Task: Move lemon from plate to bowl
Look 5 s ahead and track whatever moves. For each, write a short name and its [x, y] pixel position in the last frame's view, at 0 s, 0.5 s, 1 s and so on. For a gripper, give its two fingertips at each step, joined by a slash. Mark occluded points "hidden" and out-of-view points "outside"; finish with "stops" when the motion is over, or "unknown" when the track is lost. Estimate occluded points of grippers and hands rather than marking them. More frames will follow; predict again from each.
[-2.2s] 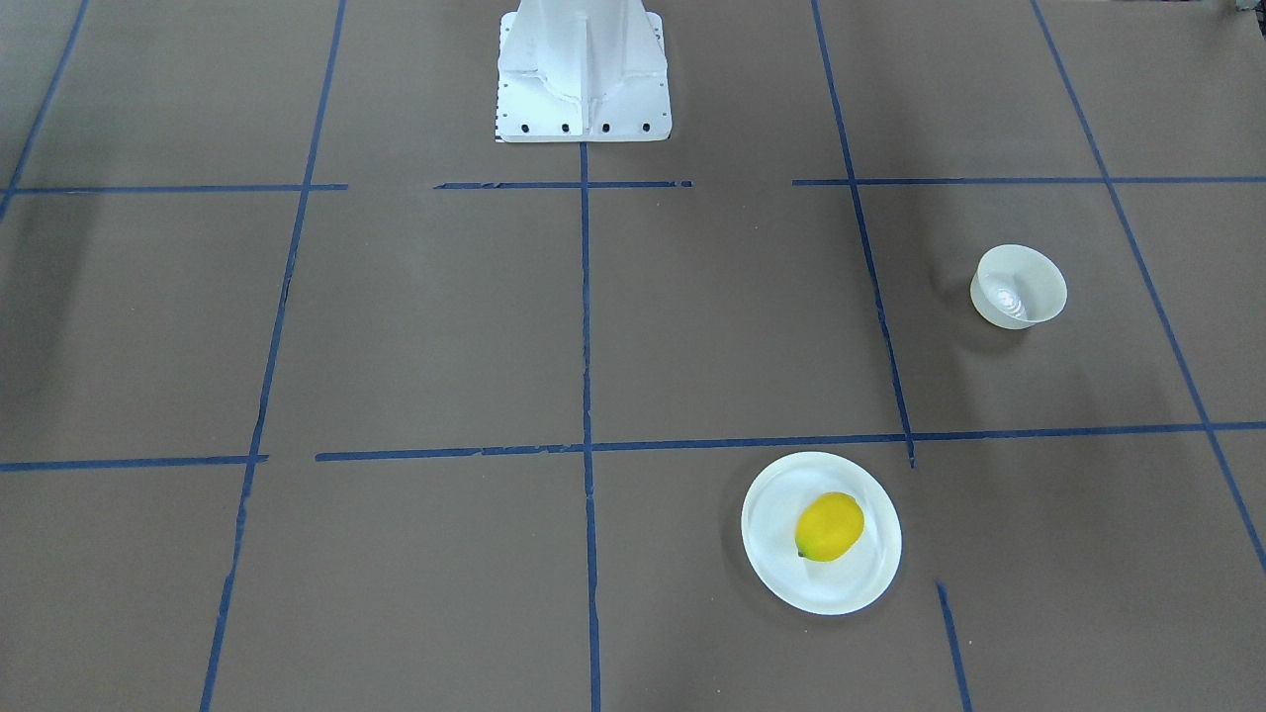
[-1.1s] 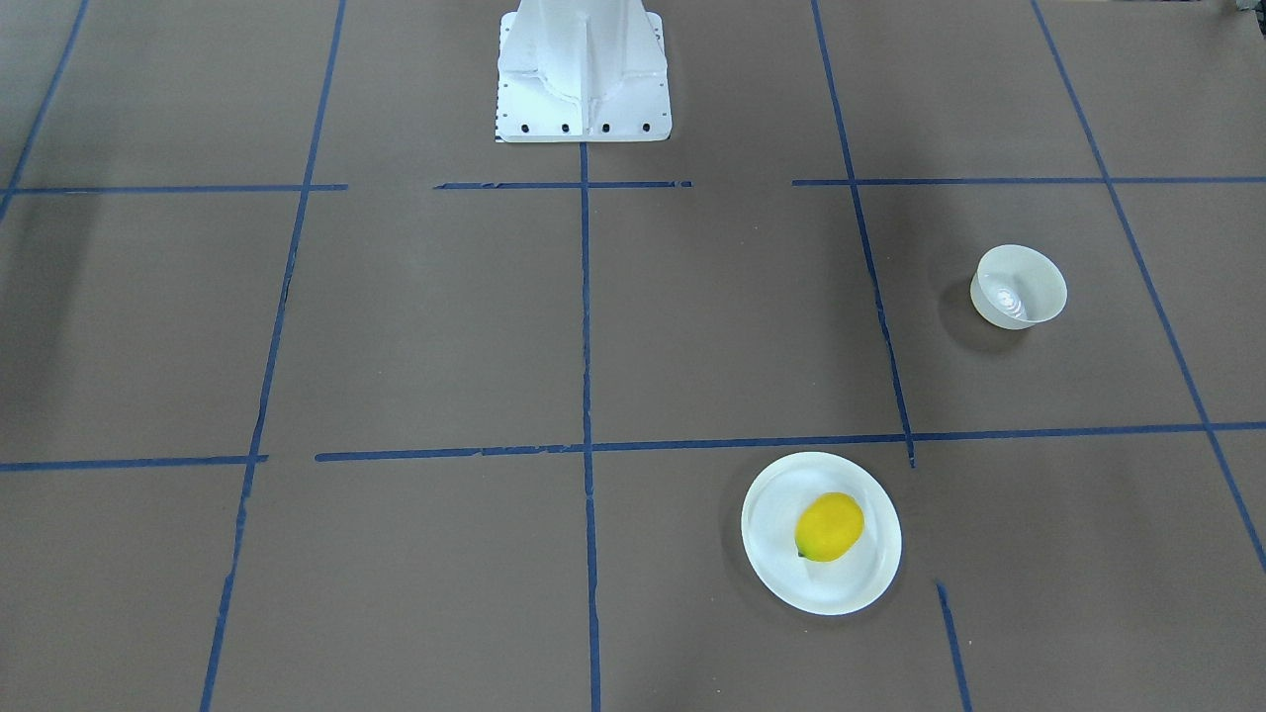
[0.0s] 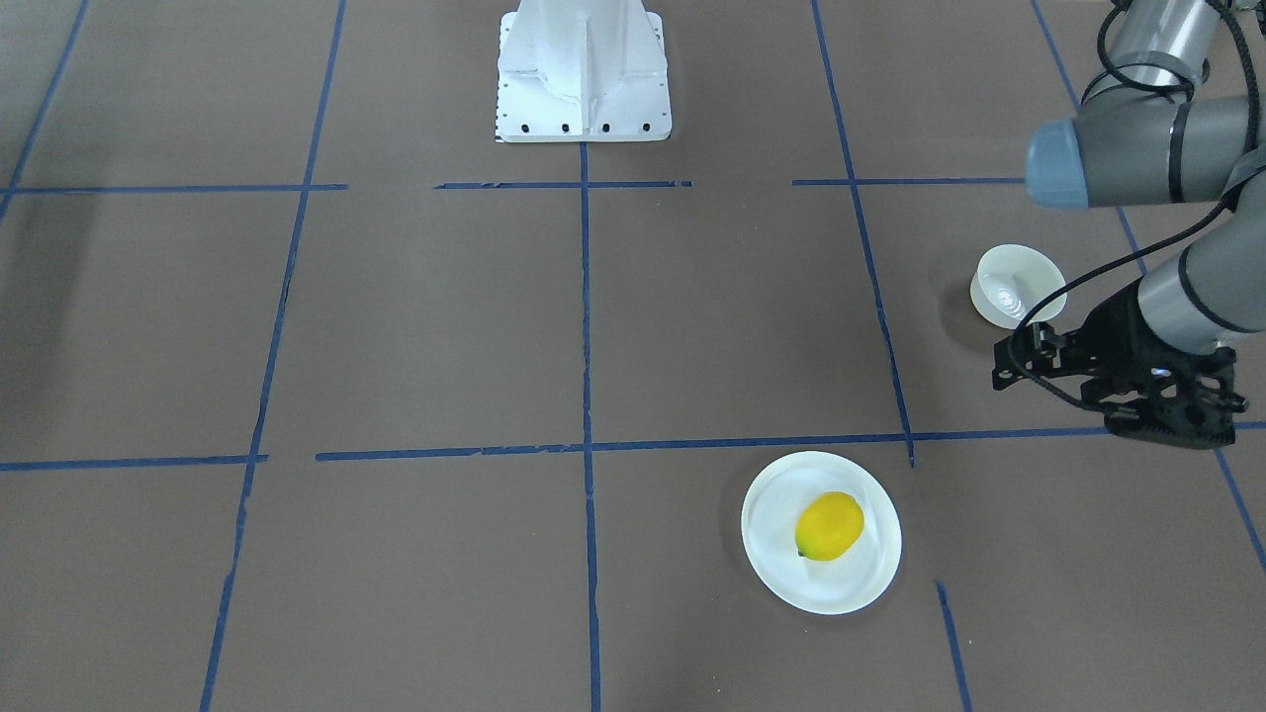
yellow lemon: [829, 526] [829, 526] [829, 526] [829, 526] [829, 526] [829, 526] [829, 526] [836, 529] [849, 535] [861, 540] [918, 475]
robot's left gripper: [1083, 392]/[1002, 377] [995, 489]/[914, 481] [915, 525]/[836, 517] [880, 528]/[804, 521] [869, 528]/[795, 521] [862, 529]/[790, 521] [861, 532]/[789, 525] [855, 537]/[795, 530] [861, 537]/[801, 531] [882, 547]/[821, 542] [925, 511]/[861, 509]

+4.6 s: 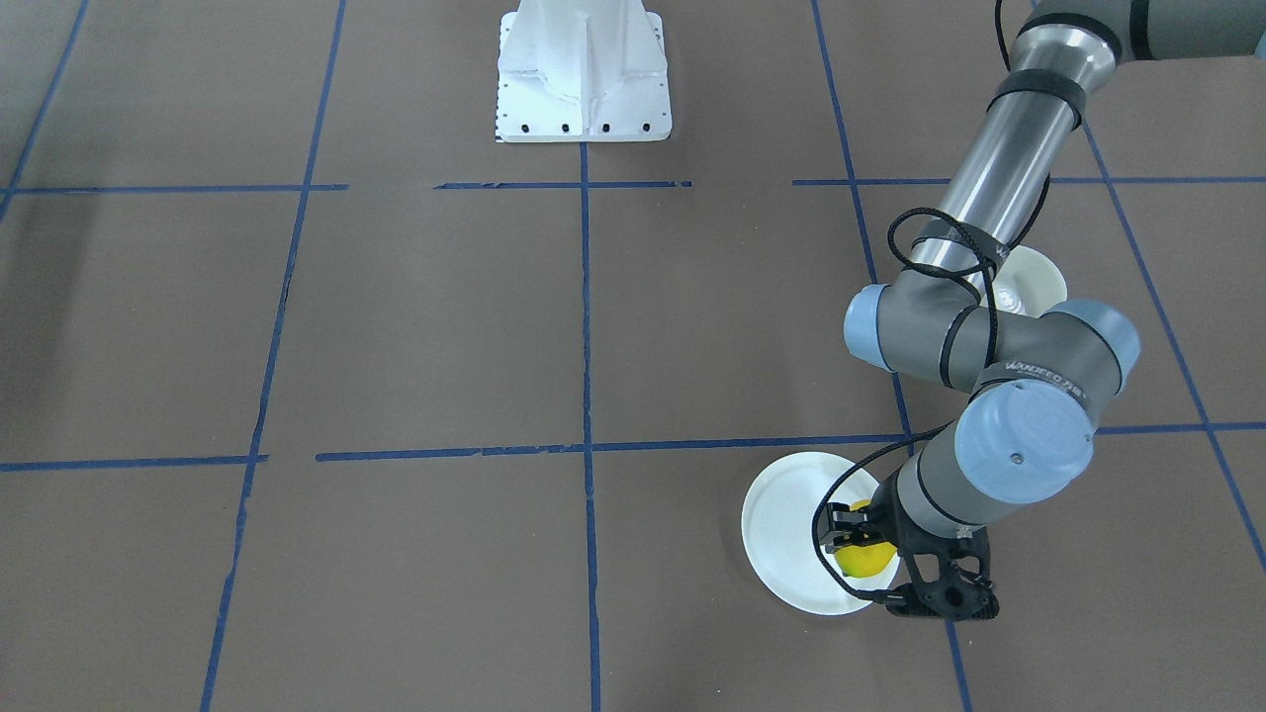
yellow lemon: [864, 542] [936, 452] [1007, 362] [1047, 304] [1045, 289] [1031, 290] [1023, 285] stops
robot's left gripper: [891, 547]/[828, 543] [945, 489]/[881, 488] [1037, 369]/[974, 368] [1080, 288]/[1023, 291] [1053, 287]/[1001, 294] [1052, 280]/[1001, 286] [1052, 275]/[996, 281] [1046, 270]/[983, 270] [1110, 275]/[1041, 266] outside/[1216, 246] outside/[1259, 224]

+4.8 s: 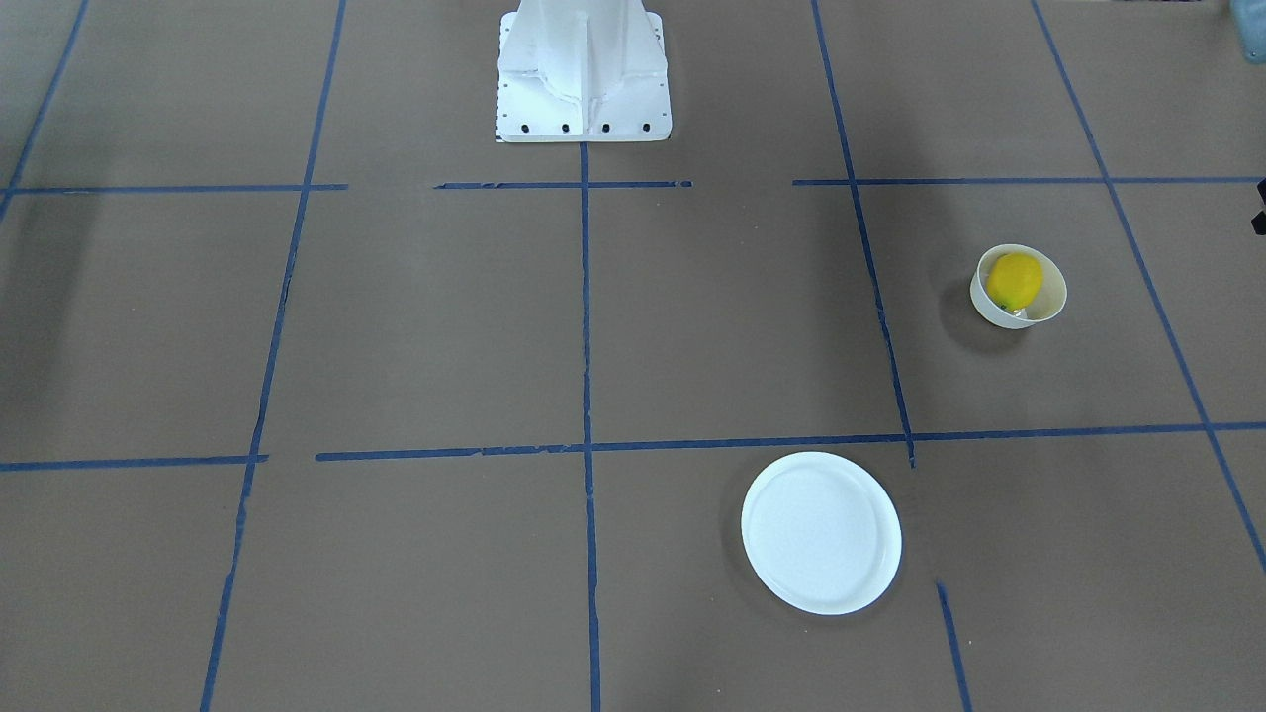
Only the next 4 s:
robot's left gripper: outside/[1255, 231] outside outside stops

